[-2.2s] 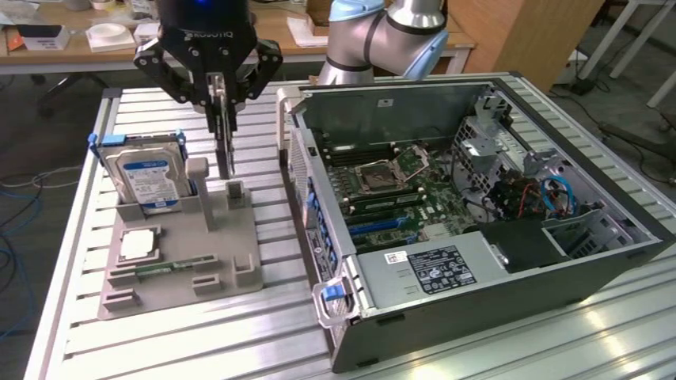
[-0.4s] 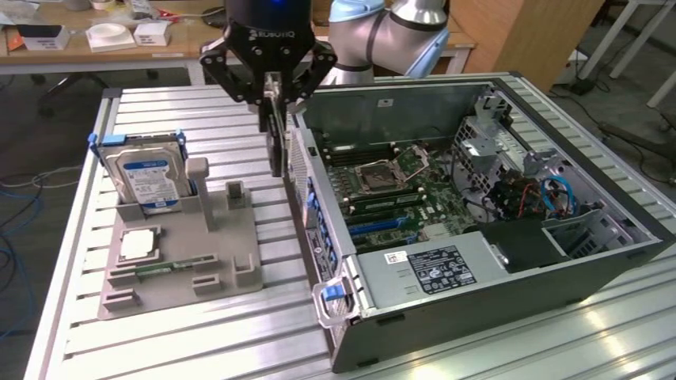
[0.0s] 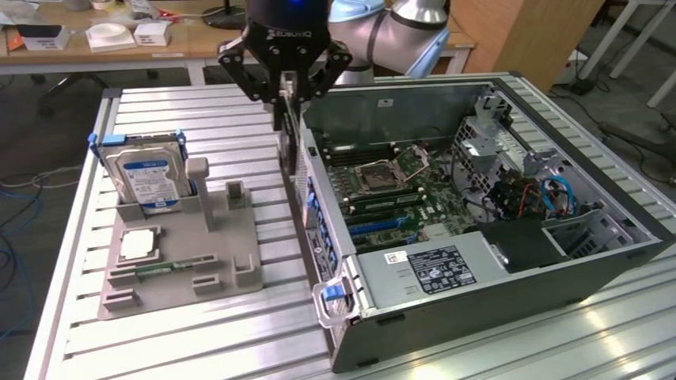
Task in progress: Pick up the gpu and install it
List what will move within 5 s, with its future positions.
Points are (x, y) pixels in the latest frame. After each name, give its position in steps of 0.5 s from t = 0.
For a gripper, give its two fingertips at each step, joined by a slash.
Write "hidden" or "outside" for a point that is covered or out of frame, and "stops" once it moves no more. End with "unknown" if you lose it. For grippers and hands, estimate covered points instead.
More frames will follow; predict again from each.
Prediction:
graphics card with metal bracket: (292, 127) (310, 125) (329, 124) (348, 122) (364, 121) (381, 120) (398, 118) (412, 117) (426, 115) (437, 114) (442, 114)
gripper: (291, 128)/(277, 129) (310, 126)/(296, 127) (328, 125)/(315, 126) (346, 123)/(332, 124) (362, 121)/(350, 122) (379, 119)/(367, 120) (395, 118)/(383, 119) (410, 116)/(398, 117) (425, 115)/(414, 116) (440, 113)/(429, 114) (444, 113)/(433, 114)

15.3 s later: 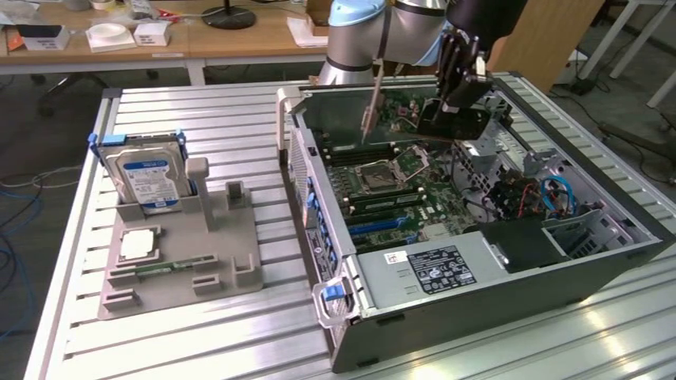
graphics card with metal bracket: (428, 114) (427, 115) (427, 116) (427, 118) (427, 119) (427, 120) (427, 121) (426, 123) (426, 126) (424, 130) (423, 134)
gripper: (437, 117)/(439, 124) (436, 117)/(440, 125) (436, 118)/(440, 125) (436, 118)/(441, 126) (435, 119)/(441, 126) (435, 119)/(441, 126) (437, 119)/(443, 127) (436, 123)/(442, 130) (435, 125)/(441, 133) (434, 129)/(440, 137) (432, 133)/(438, 140)

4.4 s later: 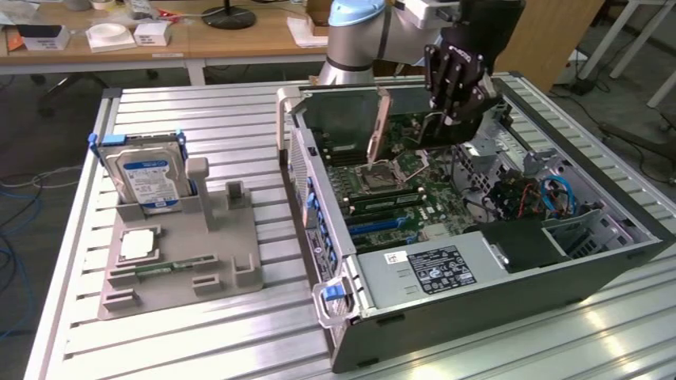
graphics card with metal bracket: (425, 129) (423, 133) (422, 136) (420, 138) (420, 142) (419, 145) (419, 149) stops
gripper: (434, 128)/(440, 136) (433, 132)/(439, 140) (432, 134)/(438, 142) (431, 136)/(437, 143) (430, 138)/(436, 146) (429, 142)/(435, 149) (429, 147)/(435, 155) stops

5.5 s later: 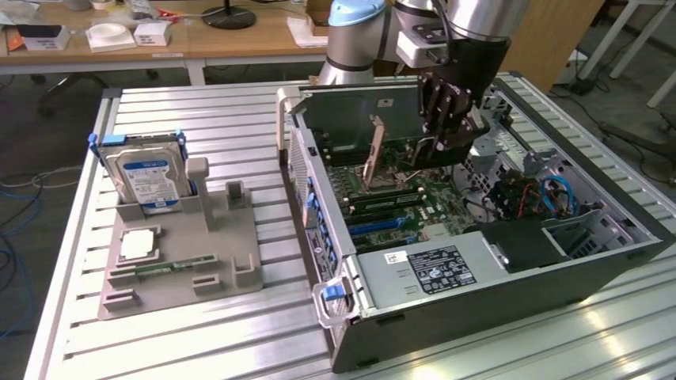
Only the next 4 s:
graphics card with metal bracket: (417, 153) (417, 155) (415, 158) (412, 161) (407, 166) (402, 169) (400, 172) (399, 174) (397, 176)
gripper: (427, 151)/(433, 159) (427, 152)/(433, 160) (426, 154)/(432, 162) (423, 159)/(429, 166) (415, 164)/(420, 171) (413, 165)/(418, 173) (412, 168)/(417, 176) (411, 170)/(416, 178) (408, 172)/(413, 180)

